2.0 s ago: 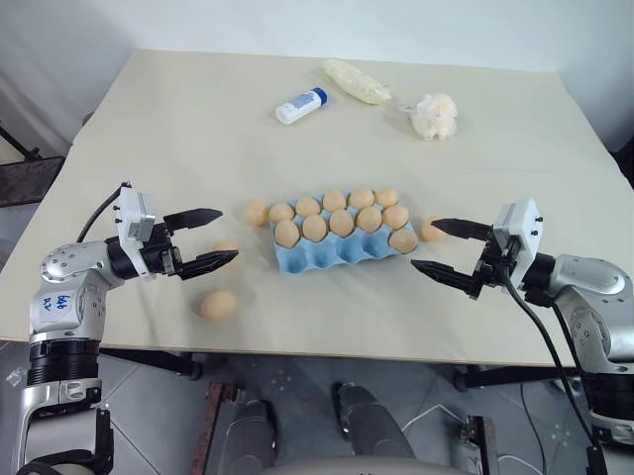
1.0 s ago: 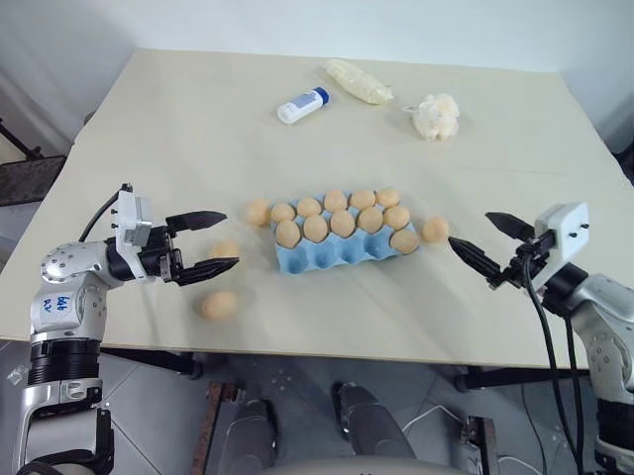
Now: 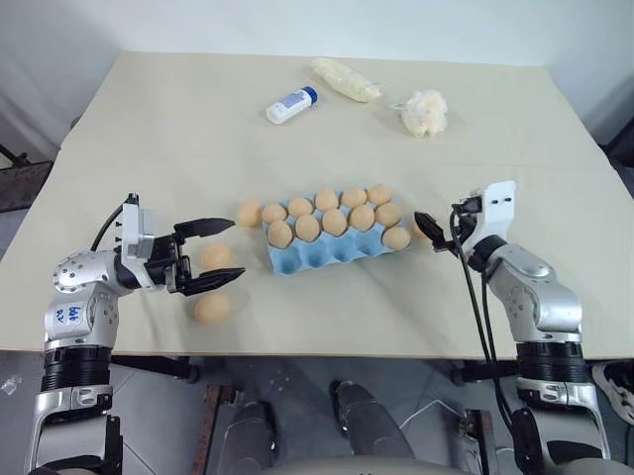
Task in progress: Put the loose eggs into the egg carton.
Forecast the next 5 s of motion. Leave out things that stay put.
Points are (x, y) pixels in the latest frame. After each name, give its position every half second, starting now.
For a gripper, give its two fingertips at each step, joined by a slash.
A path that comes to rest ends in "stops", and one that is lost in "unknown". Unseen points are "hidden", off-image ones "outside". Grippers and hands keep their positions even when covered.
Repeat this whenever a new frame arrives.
brown egg: (424, 227) (431, 224) (435, 219) (377, 206) (361, 235) (363, 240) stops
brown egg: (211, 309) (208, 310) (206, 311) (206, 313) (206, 313) (206, 313) (207, 312) (209, 312) (210, 311) (209, 311) (224, 295)
left gripper: (236, 223)/(246, 269) (234, 220)/(246, 266) (233, 219)/(246, 264) (231, 220)/(244, 265) (224, 231)/(236, 276) (215, 221)/(232, 264) (176, 217)/(209, 249) (130, 244)/(178, 261) (148, 273)/(201, 282) (185, 280)/(231, 288) (213, 271)/(247, 280)
right gripper: (453, 206)/(414, 212) (447, 208)/(415, 219) (443, 208)/(419, 218) (388, 196)/(361, 209) (369, 222)/(342, 238) (377, 205)/(350, 235) (390, 196)/(372, 238) (400, 212)/(399, 262) (388, 214)/(391, 263) (384, 217)/(389, 266) (384, 221)/(389, 270)

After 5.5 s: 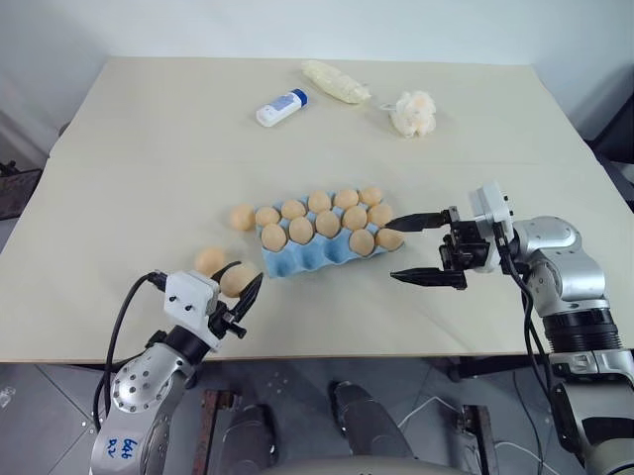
brown egg: (239, 280) (286, 247) (328, 226) (339, 244) (338, 248) (338, 248) (339, 248) (337, 249) (338, 249) (340, 249) (343, 248)
brown egg: (210, 261) (211, 261) (212, 260) (212, 260) (212, 260) (212, 260) (213, 259) (210, 261) (231, 255) (267, 245) (304, 235)
left gripper: (241, 261)/(263, 272) (291, 231)/(311, 244) (334, 211)/(351, 227) (333, 210)/(360, 239) (295, 213)/(328, 247) (185, 260)/(227, 278) (164, 278)/(207, 290) (186, 248)/(226, 259) (227, 232)/(258, 247) (273, 226)/(294, 243) (319, 219)/(330, 238)
right gripper: (384, 226)/(389, 274) (394, 227)/(394, 275) (404, 228)/(400, 276) (409, 223)/(403, 272) (408, 220)/(404, 269) (404, 215)/(402, 262) (396, 213)/(396, 260) (395, 217)/(396, 265) (400, 220)/(399, 269) (408, 224)/(402, 272) (415, 228)/(406, 275)

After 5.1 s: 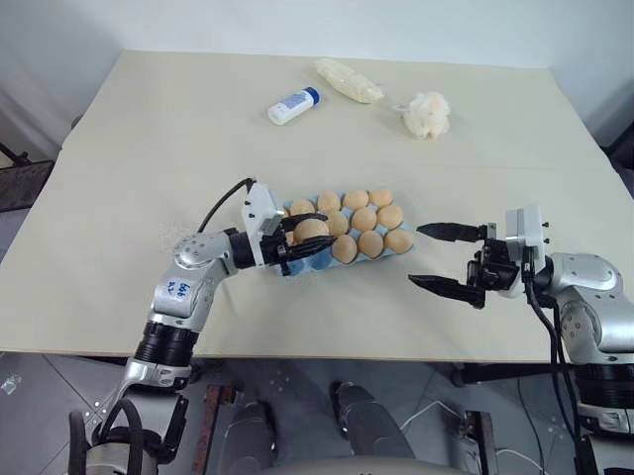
brown egg: (311, 233) (314, 244) (314, 256) (314, 257) (314, 257) (315, 258) (318, 257) stops
brown egg: hidden (250, 215) (249, 215) (249, 215) (249, 216) (251, 216) (251, 212) (250, 209) (267, 225) (282, 241) (290, 255)
left gripper: (328, 218)/(337, 237) (298, 196)/(316, 223) (242, 182)/(272, 214) (235, 183)/(267, 210) (228, 184)/(261, 206) (231, 192)/(263, 209) (240, 194)/(266, 210) (248, 197)/(269, 211) (273, 215)/(286, 233) (294, 227)/(302, 251) (299, 219)/(313, 251)
right gripper: (416, 229)/(407, 276) (418, 228)/(410, 276) (420, 225)/(412, 272) (424, 224)/(415, 269) (428, 223)/(418, 266) (431, 225)/(420, 265) (433, 227)/(421, 267) (434, 229)/(421, 269) (438, 229)/(424, 269) (441, 229)/(426, 269) (444, 229)/(427, 268)

